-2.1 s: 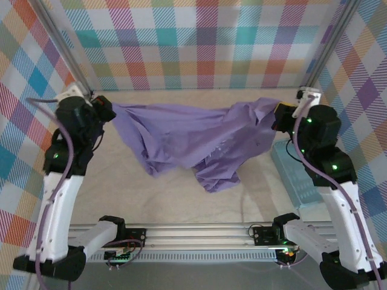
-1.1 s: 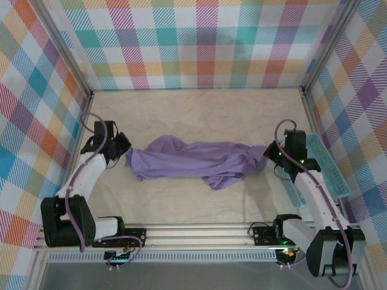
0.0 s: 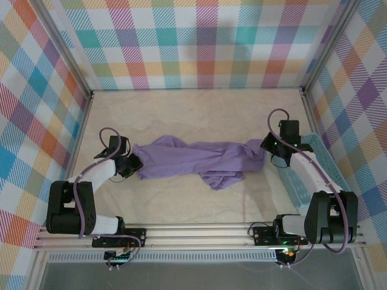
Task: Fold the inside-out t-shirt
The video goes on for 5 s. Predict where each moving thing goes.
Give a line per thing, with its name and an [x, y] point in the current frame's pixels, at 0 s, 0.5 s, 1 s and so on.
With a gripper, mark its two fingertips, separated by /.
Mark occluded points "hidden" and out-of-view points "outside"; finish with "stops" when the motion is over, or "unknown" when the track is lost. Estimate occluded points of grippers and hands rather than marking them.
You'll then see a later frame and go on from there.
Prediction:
purple t-shirt: [198, 160] [198, 160] [198, 160] [198, 160] [198, 160] [195, 141] [199, 126] [204, 124] [192, 111] [197, 70] [189, 128]
robot's left gripper: [137, 168]/[140, 166] [135, 161]/[135, 161] [134, 160]/[135, 160] [134, 161]/[135, 161] [134, 162]/[135, 162] [128, 139]/[128, 139] [87, 83]/[88, 83] [104, 89]/[104, 89] [104, 61]/[104, 61] [89, 44]/[89, 44] [129, 154]/[129, 154]
robot's right gripper: [267, 142]/[267, 142] [265, 143]/[274, 147] [256, 147]/[264, 150] [255, 150]/[261, 153] [259, 152]/[259, 152] [270, 120]/[270, 120] [335, 47]/[335, 48] [305, 57]/[306, 58] [286, 31]/[286, 31] [296, 10]/[297, 10] [261, 139]/[262, 139]

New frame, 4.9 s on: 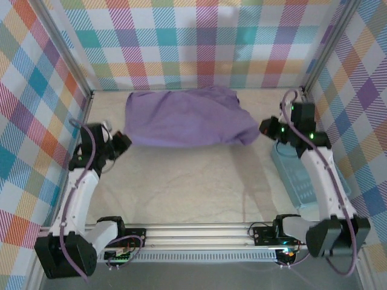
purple t-shirt: [187, 118] [191, 141] [193, 149] [193, 149] [193, 149] [190, 146] [186, 143] [184, 141] stops
robot's left gripper: [128, 140]/[128, 140] [132, 187]/[132, 186] [115, 189]/[119, 180] [139, 178]/[148, 169] [138, 178]/[149, 169] [130, 167]/[142, 156] [143, 173]/[159, 165] [161, 179]/[178, 175] [183, 181]/[199, 181] [184, 178]/[200, 178] [183, 178]/[199, 177]
robot's right gripper: [260, 125]/[261, 126] [266, 178]/[267, 179] [273, 172]/[281, 179] [238, 175]/[248, 178] [233, 180]/[243, 183] [222, 183]/[232, 182] [220, 192]/[227, 188] [222, 183]/[224, 182] [222, 173]/[228, 170] [219, 182]/[224, 180] [217, 186]/[221, 185]

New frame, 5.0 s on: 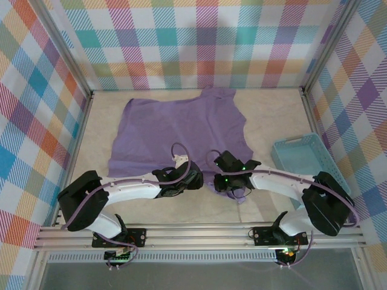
robot's left gripper: [183, 178]/[199, 177] [180, 176]/[196, 175] [178, 177]/[194, 176] [180, 170]/[196, 169] [179, 163]/[194, 161] [180, 162]/[194, 159] [184, 175]/[199, 177] [196, 197]/[207, 205] [195, 194]/[200, 197] [189, 198]/[189, 198] [186, 199]/[194, 202]
robot's right gripper: [217, 186]/[221, 185] [215, 183]/[221, 183] [215, 183]/[220, 183] [218, 183]/[219, 182] [217, 188]/[218, 188] [210, 209]/[214, 207] [228, 196]/[237, 195] [230, 189]/[239, 190] [233, 188]/[240, 189] [234, 182]/[240, 184] [233, 183]/[241, 184]

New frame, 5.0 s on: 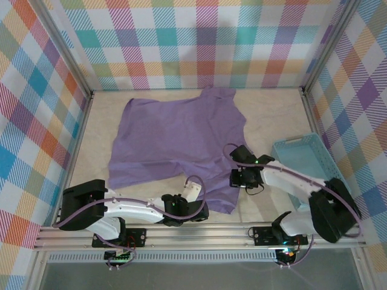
robot's left gripper: [186, 199]/[194, 203] [189, 198]/[197, 201] [194, 199]/[199, 202] [195, 200]/[196, 200] [199, 202]/[199, 202] [182, 196]/[187, 198] [173, 193]/[179, 194] stops
robot's right gripper: [233, 183]/[241, 184] [232, 207]/[241, 206] [227, 211]/[234, 211] [237, 215]/[238, 215] [238, 213]/[245, 214] [222, 205]/[231, 203] [213, 206]/[220, 202] [212, 206]/[220, 201] [215, 205]/[217, 203] [214, 205]/[215, 205] [216, 209]/[222, 206]

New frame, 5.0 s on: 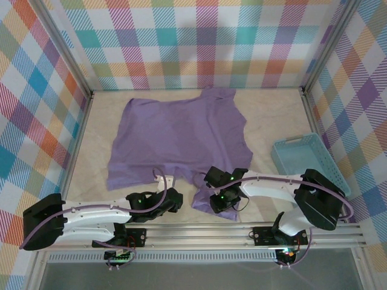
purple t-shirt: [186, 146] [186, 146] [186, 146] [186, 147] [186, 147] [186, 149] [186, 150] [186, 150] [193, 163] stops
robot's left gripper: [170, 194]/[179, 195] [188, 194]/[198, 198] [191, 196]/[200, 199] [189, 197]/[196, 199] [188, 194]/[196, 196] [188, 194]/[196, 195] [169, 169]/[179, 168] [155, 166]/[166, 162] [158, 187]/[172, 182] [136, 129]/[148, 121] [124, 123]/[136, 117]
robot's right gripper: [216, 209]/[222, 206] [222, 207]/[229, 204] [233, 206]/[240, 206] [232, 209]/[238, 207] [229, 217]/[234, 216] [241, 216]/[247, 217] [236, 174]/[244, 176] [224, 153]/[232, 155] [235, 165]/[243, 168] [217, 116]/[226, 118] [210, 115]/[218, 116]

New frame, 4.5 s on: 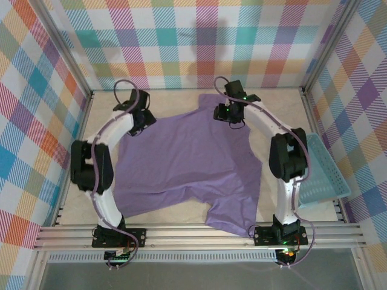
purple t-shirt: [193, 163] [193, 164] [193, 166] [194, 169] [195, 171] [196, 172] [196, 173] [197, 174] stops
robot's left gripper: [136, 129]/[149, 121] [124, 123]/[136, 117] [128, 124]/[130, 123] [130, 131]/[131, 130] [139, 146]/[139, 146] [146, 158]/[146, 157] [149, 164]/[150, 163] [145, 180]/[152, 175] [144, 173]/[153, 168] [137, 174]/[141, 172] [141, 164]/[150, 159]
robot's right gripper: [217, 117]/[226, 118] [210, 115]/[217, 115] [223, 124]/[228, 125] [228, 142]/[234, 143] [232, 100]/[238, 102] [231, 108]/[237, 110] [228, 110]/[229, 110] [240, 111]/[240, 111] [243, 119]/[243, 119] [251, 123]/[252, 123] [254, 123]/[255, 123]

